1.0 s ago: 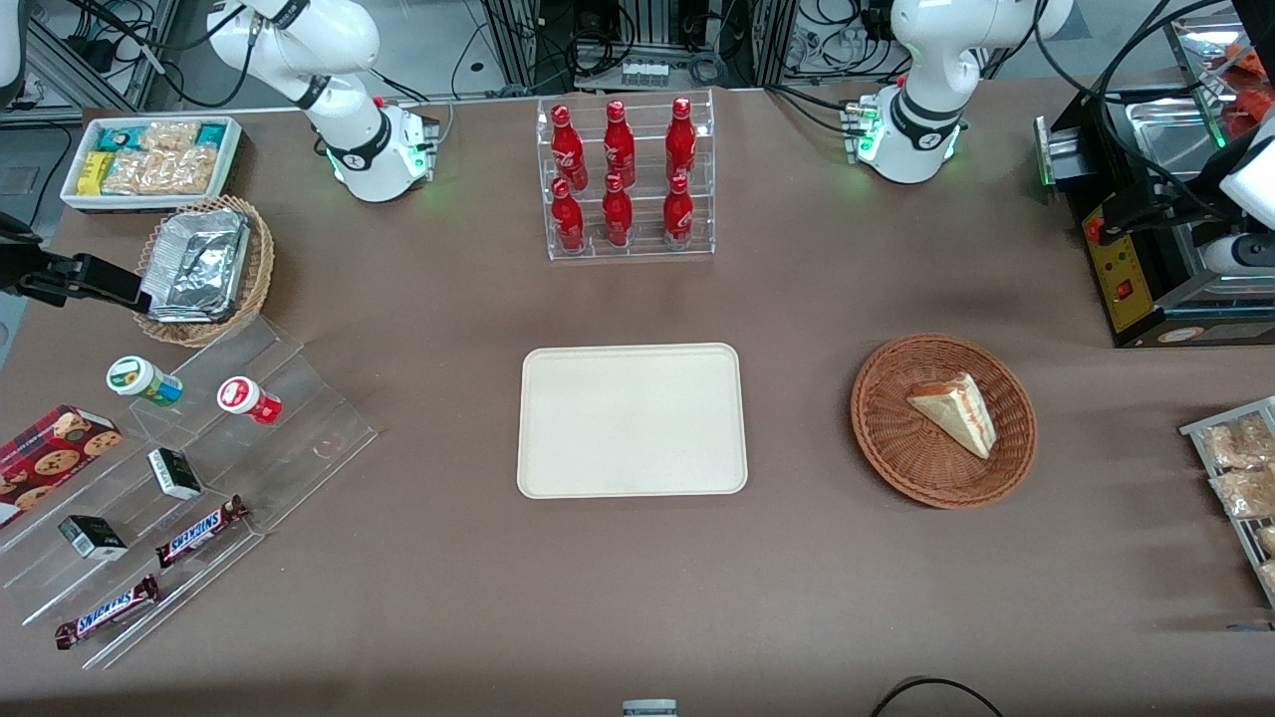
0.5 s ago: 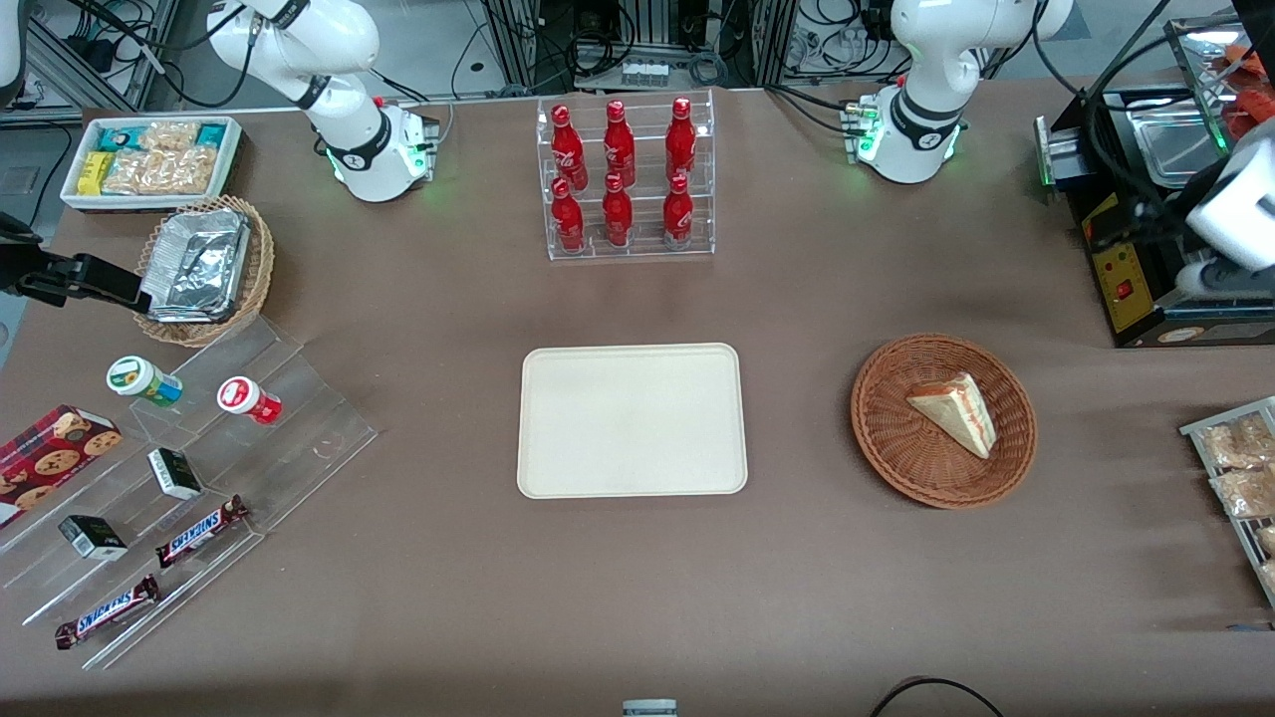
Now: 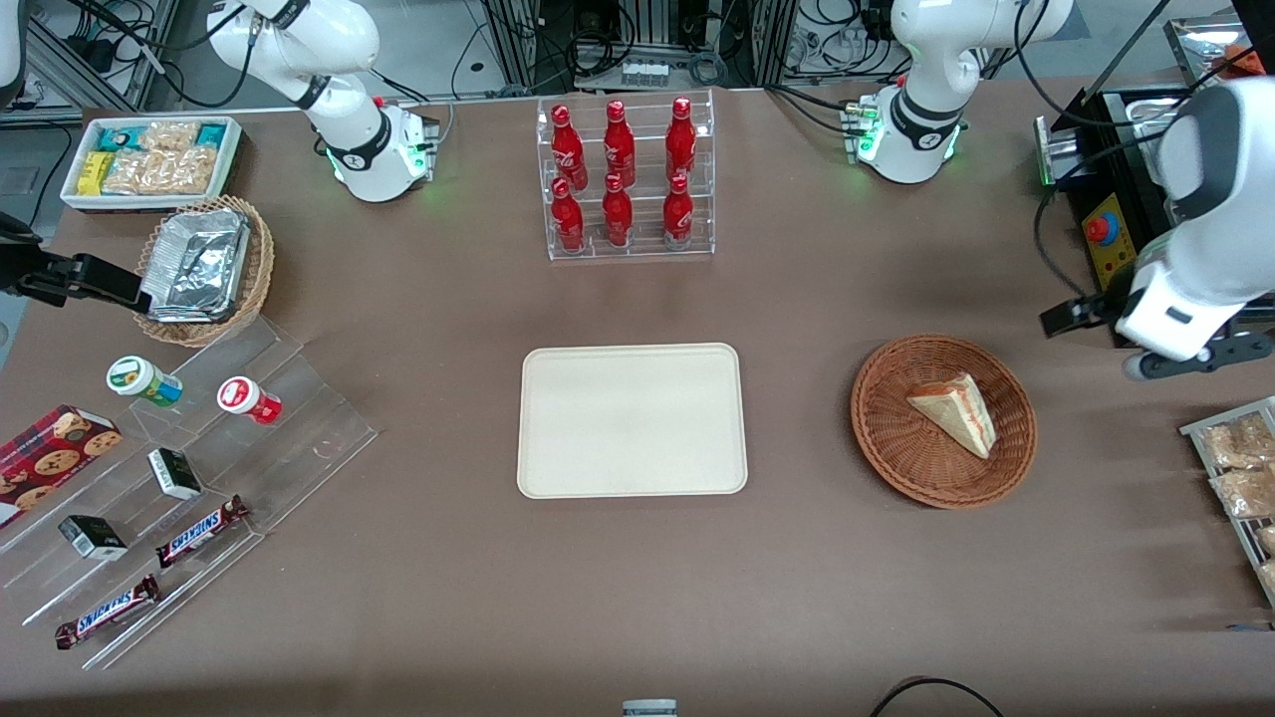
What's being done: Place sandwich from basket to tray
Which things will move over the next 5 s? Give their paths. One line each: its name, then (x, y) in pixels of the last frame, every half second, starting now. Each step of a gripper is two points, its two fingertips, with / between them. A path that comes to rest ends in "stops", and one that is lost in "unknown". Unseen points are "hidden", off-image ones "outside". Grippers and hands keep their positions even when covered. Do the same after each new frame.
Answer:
triangular sandwich: (958, 412) (958, 412) (958, 412) (955, 411) (934, 398) (877, 359) (753, 374) (630, 388) (626, 396) stops
gripper: (1049, 330)/(1118, 315) (988, 382)/(1032, 349) (951, 410)/(981, 372) (943, 412)/(960, 388) (931, 390)/(942, 378) (869, 322)/(880, 316) (718, 310)/(730, 307) (620, 355)/(631, 353) (616, 380)/(626, 379) (601, 389)/(637, 384) (635, 346)/(697, 330)

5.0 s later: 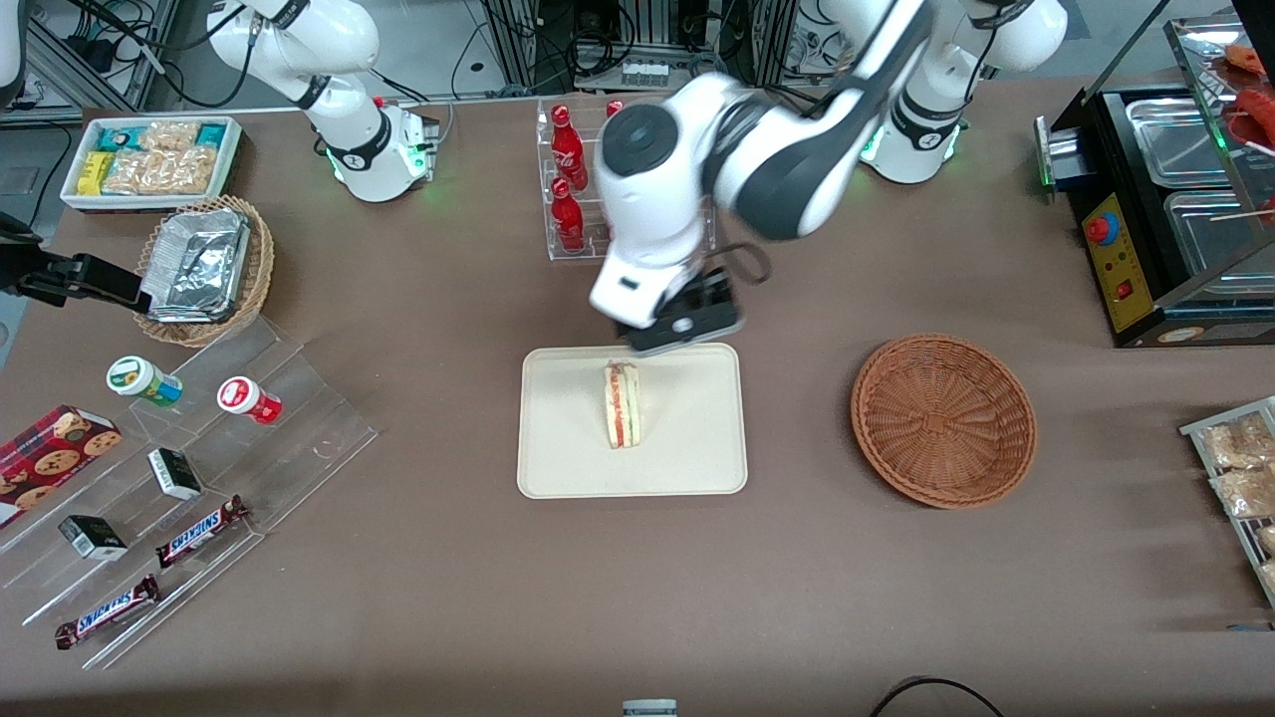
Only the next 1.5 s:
gripper: (643, 343)/(705, 325) (772, 272)/(846, 249) (947, 209)/(1032, 199) (1070, 214)/(1156, 214)

